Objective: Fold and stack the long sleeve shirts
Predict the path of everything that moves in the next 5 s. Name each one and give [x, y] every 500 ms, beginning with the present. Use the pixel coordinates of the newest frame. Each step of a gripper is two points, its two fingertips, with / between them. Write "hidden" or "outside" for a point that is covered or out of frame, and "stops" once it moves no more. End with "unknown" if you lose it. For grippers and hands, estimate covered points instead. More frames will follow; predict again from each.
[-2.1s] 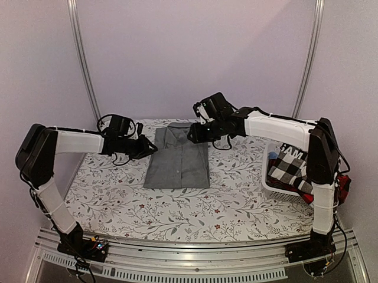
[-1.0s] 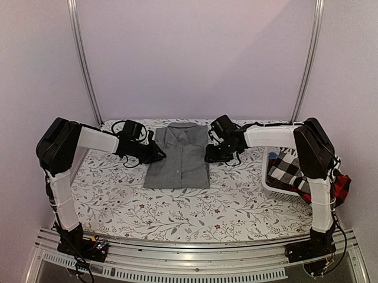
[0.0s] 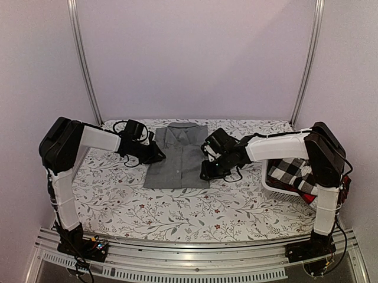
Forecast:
robot's left gripper: [162, 159]/[165, 157] [162, 160]/[165, 158] [162, 161]/[165, 160] [162, 161]/[165, 160] [163, 161]/[165, 159] [163, 161]/[166, 159] [163, 161]/[166, 159] [163, 161]/[166, 159] [164, 161]/[168, 158] [154, 158]/[158, 155] [146, 184]/[151, 181]
robot's right gripper: [201, 177]/[207, 176] [202, 181]/[208, 181] [204, 183]/[204, 183] [205, 187]/[208, 187] [205, 180]/[210, 179] [203, 179]/[208, 178] [204, 179]/[208, 179] [207, 181]/[207, 181] [210, 184]/[211, 184] [201, 159]/[207, 159] [203, 179]/[207, 179]

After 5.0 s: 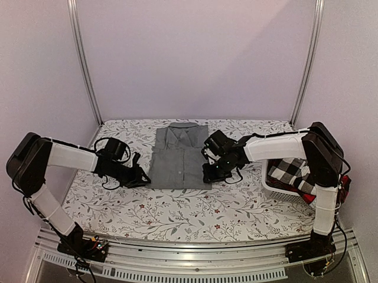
gray button-up shirt: [180, 157] [180, 157] [180, 157] [180, 158] [179, 163] [176, 160] [174, 157] [175, 166] [179, 181] [180, 173] [183, 158]
robot's left gripper: [146, 184]/[151, 182] [145, 189]/[150, 187] [146, 189]/[151, 187] [150, 188]/[151, 187] [150, 185]/[150, 185] [145, 176]/[145, 176] [149, 148]/[149, 148] [155, 167]/[155, 167] [155, 169]/[155, 169] [154, 161]/[154, 161] [157, 139]/[157, 139]
robot's right gripper: [204, 181]/[208, 180] [209, 189]/[214, 188] [207, 191]/[212, 190] [209, 189]/[209, 189] [212, 192]/[212, 192] [200, 164]/[200, 164] [195, 140]/[195, 140] [200, 162]/[200, 162] [203, 167]/[203, 167] [208, 157]/[208, 157] [210, 134]/[210, 134]

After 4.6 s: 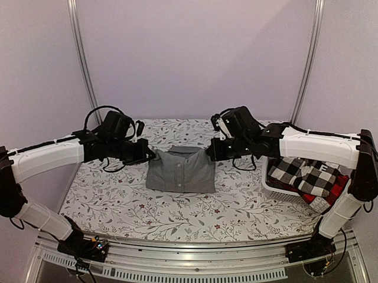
gray button-up shirt: [181, 170] [184, 153] [185, 159] [185, 157] [185, 156] [185, 157] [185, 157] stops
robot's left gripper: [154, 156]/[154, 156] [160, 136]/[160, 136] [165, 146]/[165, 146] [158, 153]/[158, 153] [160, 139]/[160, 139] [151, 134]/[160, 131] [158, 150]/[162, 149] [158, 172]/[160, 171] [155, 167]/[159, 165] [163, 139]/[166, 138] [160, 144]/[163, 143]
robot's right gripper: [207, 152]/[207, 152] [212, 132]/[212, 132] [212, 148]/[212, 148] [213, 155]/[213, 155] [215, 136]/[215, 136] [212, 138]/[223, 139] [200, 143]/[207, 142] [202, 170]/[209, 169] [201, 167]/[209, 165] [199, 137]/[204, 136] [203, 145]/[208, 145]

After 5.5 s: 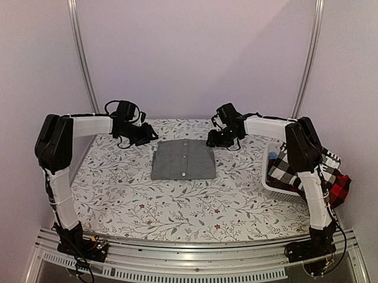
gray button-up shirt: [184, 160] [184, 160] [185, 160] [185, 160] [179, 161] [174, 163] [163, 160] [148, 153] [142, 146] [135, 139] [136, 140]
robot's left gripper: [150, 141]/[157, 138] [147, 160]/[156, 156] [156, 161]/[162, 158] [159, 161]/[159, 161] [146, 164]/[151, 162] [147, 165]/[150, 164] [139, 158]/[139, 158] [125, 129]/[125, 129] [126, 124]/[126, 124] [125, 122]/[125, 122] [136, 121]/[137, 121]
robot's right gripper: [207, 144]/[216, 144] [214, 149]/[224, 149] [214, 152]/[225, 152] [210, 155]/[217, 155] [201, 167]/[206, 166] [200, 167]/[206, 167] [192, 172]/[198, 172] [175, 169]/[179, 170] [163, 155]/[163, 155] [150, 164]/[150, 164] [139, 183]/[140, 184]

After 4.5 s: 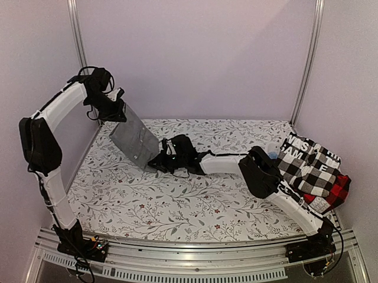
gray button-up shirt: [134, 139] [137, 140] [161, 151] [169, 162] [169, 162] [169, 162] [171, 162] [175, 166] [179, 172] stops
robot's left gripper: [125, 121]/[126, 121] [139, 121]/[139, 121] [183, 141]/[189, 140] [171, 132]/[182, 128] [136, 150]/[146, 146] [137, 156]/[146, 151] [148, 161]/[152, 159] [152, 153]/[157, 152] [148, 162]/[156, 160] [169, 163]/[173, 161] [180, 171]/[183, 169]
robot's right gripper: [148, 165]/[148, 166] [142, 184]/[143, 184] [198, 130]/[203, 132] [205, 147]/[216, 149] [191, 154]/[203, 155] [189, 160]/[201, 160] [185, 159]/[194, 158] [196, 159]/[197, 159] [212, 167]/[224, 165] [197, 162]/[207, 161] [198, 178]/[208, 177]

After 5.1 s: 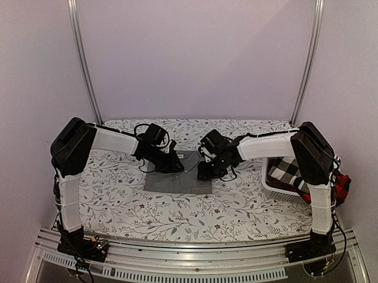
gray button-up shirt: [179, 172] [181, 172] [181, 172] [176, 174] [163, 182] [138, 193] [121, 197] [113, 197] [108, 196] [104, 195] [102, 194]
robot's left gripper: [180, 171]/[184, 169] [190, 157]/[199, 156] [197, 160]/[208, 160] [198, 163]/[209, 164] [182, 173]/[193, 175] [151, 186]/[162, 187] [133, 190]/[144, 190] [153, 194]/[166, 194] [148, 203]/[161, 202] [130, 199]/[142, 197] [135, 182]/[147, 181]
robot's right gripper: [198, 178]/[208, 176] [211, 151]/[229, 150] [217, 153]/[237, 151] [220, 150]/[241, 149] [220, 150]/[241, 148] [219, 152]/[240, 151] [219, 152]/[240, 151] [218, 153]/[239, 151] [220, 146]/[240, 145] stops

